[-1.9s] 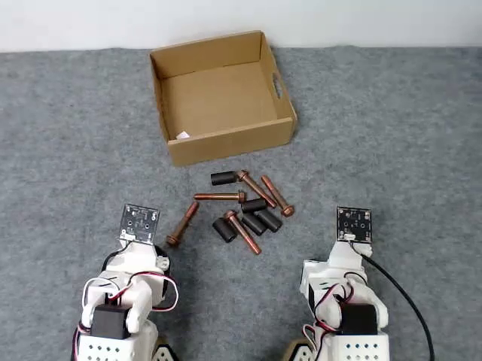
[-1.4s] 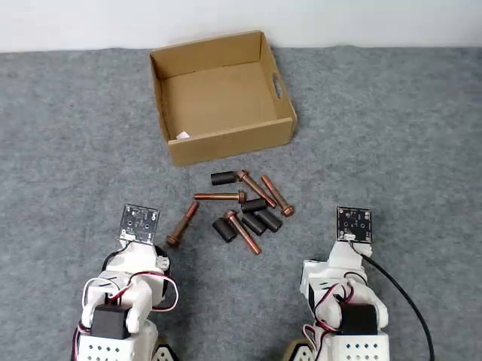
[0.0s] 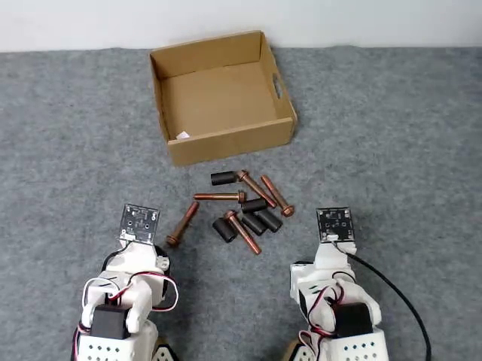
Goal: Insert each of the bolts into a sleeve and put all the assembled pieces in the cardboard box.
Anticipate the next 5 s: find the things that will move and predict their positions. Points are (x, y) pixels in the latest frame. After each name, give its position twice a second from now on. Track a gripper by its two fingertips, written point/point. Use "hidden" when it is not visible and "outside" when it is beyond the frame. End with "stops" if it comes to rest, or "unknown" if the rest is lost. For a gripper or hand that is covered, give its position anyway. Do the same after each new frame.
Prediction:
black sleeve: (269, 220) (269, 220) (269, 220) (269, 220) (269, 220) (268, 220) (265, 221) (273, 217) (300, 209) hidden hidden
left gripper: (151, 252)/(156, 253) (151, 252)/(156, 253) (151, 252)/(156, 253) (151, 252)/(156, 253) (151, 252)/(156, 253) (151, 252)/(156, 253) (151, 252)/(156, 253) (151, 252)/(156, 253) (151, 252)/(156, 253) (149, 248)/(155, 249) (143, 231)/(148, 232)
right gripper: (315, 267)/(322, 266) (308, 252)/(318, 249) (301, 237)/(313, 233) (290, 228)/(304, 221) (274, 226)/(290, 217) (260, 225)/(277, 214) (257, 225)/(273, 215) (268, 221)/(280, 213) (305, 216)/(316, 208) (344, 230)/(357, 223) (360, 240)/(374, 238)

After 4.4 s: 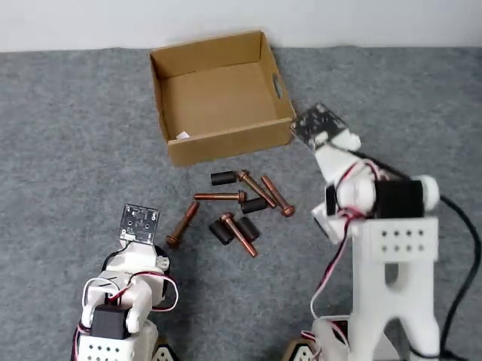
left gripper: (151, 252)/(156, 253) (144, 234)/(150, 235) (139, 219)/(145, 221) (141, 215)/(148, 219) (142, 210)/(151, 217) (162, 203)/(170, 213) (192, 194)/(200, 207) (223, 184)/(230, 202) (230, 191)/(237, 211) (233, 193)/(236, 205) (223, 181)/(229, 190)
right gripper: (341, 228)/(353, 220) (357, 238)/(370, 235) (368, 247)/(383, 247) (365, 251)/(380, 251) (362, 254)/(376, 254) (362, 256)/(376, 257) (364, 257)/(379, 258) (367, 258)/(381, 259) (367, 258)/(381, 259) (367, 258)/(381, 259) (372, 253)/(387, 254)

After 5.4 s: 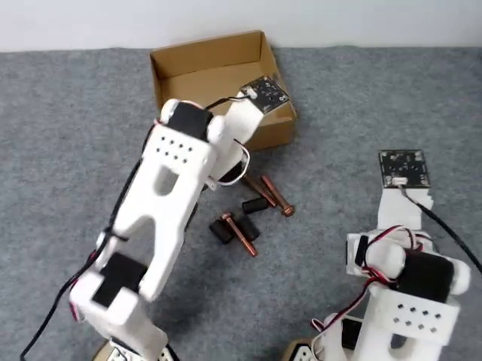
black sleeve: hidden (376, 240) (322, 230) (261, 227) (233, 244) (229, 239) (229, 236) (225, 238) (237, 229) (261, 212) hidden
copper bolt: hidden hidden hidden (171, 187) (174, 193) (189, 199) (205, 207) (216, 222) (235, 219) (261, 202) (258, 111)
left gripper: (215, 172)/(222, 179) (195, 174)/(206, 180) (176, 174)/(191, 178) (161, 181)/(178, 185) (165, 189)/(184, 190) (180, 195)/(199, 197) (196, 202)/(216, 206) (207, 217)/(226, 223) (191, 215)/(204, 221) (158, 199)/(165, 201) (139, 205)/(145, 206)
right gripper: (377, 250)/(392, 250) (366, 241)/(384, 242) (313, 230)/(331, 229) (252, 230)/(270, 223) (225, 250)/(242, 240) (220, 244)/(237, 233) (219, 241)/(235, 228) (217, 243)/(233, 229) (229, 234)/(246, 220) (252, 214)/(272, 202) (249, 116)/(266, 112)

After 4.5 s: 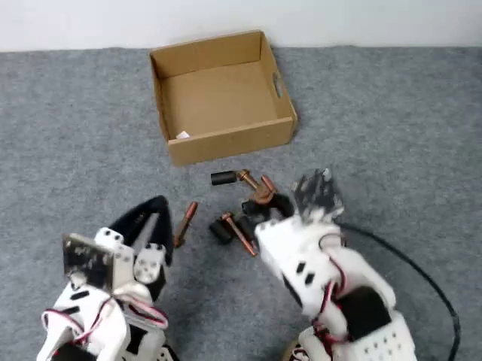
black sleeve: (261, 212) hidden hidden hidden hidden hidden hidden (248, 126) (248, 126) hidden (248, 126)
copper bolt: (261, 202) (258, 111) (248, 117) (242, 120) hidden hidden hidden (245, 123) (245, 123) hidden (245, 123)
left gripper: (158, 199)/(165, 201) (139, 205)/(145, 206) (140, 209)/(146, 210) (139, 210)/(145, 211) (136, 208)/(143, 209) (136, 208)/(142, 209) (136, 208)/(142, 209) (136, 208)/(142, 209) (136, 208)/(142, 209) (136, 208)/(142, 209) (144, 205)/(150, 206)
right gripper: (252, 214)/(272, 202) (249, 116)/(266, 112) (244, 123)/(258, 119) (241, 125)/(257, 120) (237, 130)/(256, 122) (224, 157)/(241, 145) (216, 183)/(230, 168) (219, 188)/(229, 173) (218, 181)/(227, 168) (236, 170)/(247, 160) (292, 181)/(307, 178)

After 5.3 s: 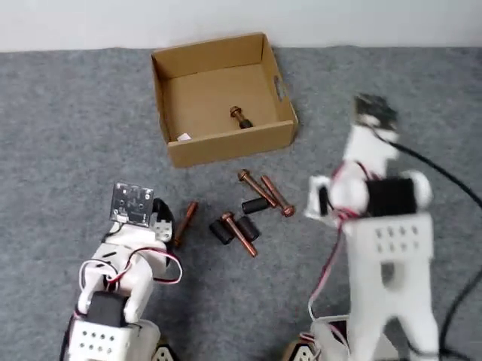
black sleeve: hidden (364, 241) (368, 246) (368, 246) (367, 247) (367, 247) (366, 246) (360, 243) (331, 241) (310, 238) (289, 240)
copper bolt: (257, 188) (257, 188) (257, 188) (257, 188) (257, 188) (254, 190) (246, 183) (248, 154) (242, 179) (213, 205) (212, 205)
black sleeve: (221, 232) (221, 232) (221, 232) (221, 232) (221, 232) (219, 235) (210, 246) (210, 246) (210, 246) hidden hidden
black sleeve: (254, 205) (254, 205) (254, 205) (254, 205) (254, 205) (250, 207) (236, 215) stops
left gripper: (154, 200)/(160, 202) (172, 177)/(187, 178) (216, 171)/(235, 169) (238, 177)/(258, 172) (242, 184)/(261, 178) (242, 188)/(257, 183) (239, 175)/(250, 173) (241, 144)/(253, 143) (236, 165)/(249, 166) (213, 193)/(229, 196) (204, 202)/(221, 204)
right gripper: (333, 205)/(349, 208) (353, 242)/(371, 250) (357, 246)/(375, 255) (357, 245)/(375, 255) (356, 246)/(374, 256) (356, 246)/(374, 256) (356, 245)/(374, 255) (349, 243)/(367, 251) (321, 244)/(340, 249) (300, 242)/(319, 244) (279, 244)/(298, 243)

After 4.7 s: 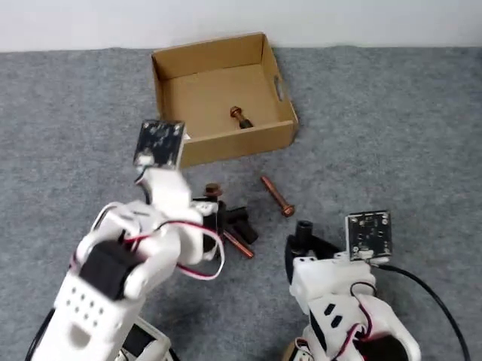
black sleeve: (303, 235) (280, 243) (257, 252) (239, 258) (238, 255) (238, 252) (237, 249) (236, 253) (262, 235) (292, 175) (264, 93)
copper bolt: (213, 205) (210, 206) (208, 207) (206, 209) (210, 215) (214, 220) (218, 232) (234, 245) (262, 228) (293, 169) (264, 89)
left gripper: (206, 200)/(221, 203) (202, 202)/(220, 205) (199, 205)/(219, 207) (197, 208)/(218, 210) (201, 214)/(222, 216) (205, 219)/(225, 222) (210, 232)/(228, 236) (218, 235)/(245, 252) (160, 207)/(169, 210) (132, 214)/(139, 214) (127, 224)/(133, 225)
right gripper: (293, 239)/(312, 241) (270, 247)/(289, 244) (247, 255)/(266, 247) (229, 261)/(248, 249) (229, 259)/(247, 246) (229, 258)/(247, 243) (229, 257)/(246, 241) (230, 259)/(248, 240) (254, 239)/(273, 222) (282, 176)/(302, 173) (253, 95)/(273, 92)

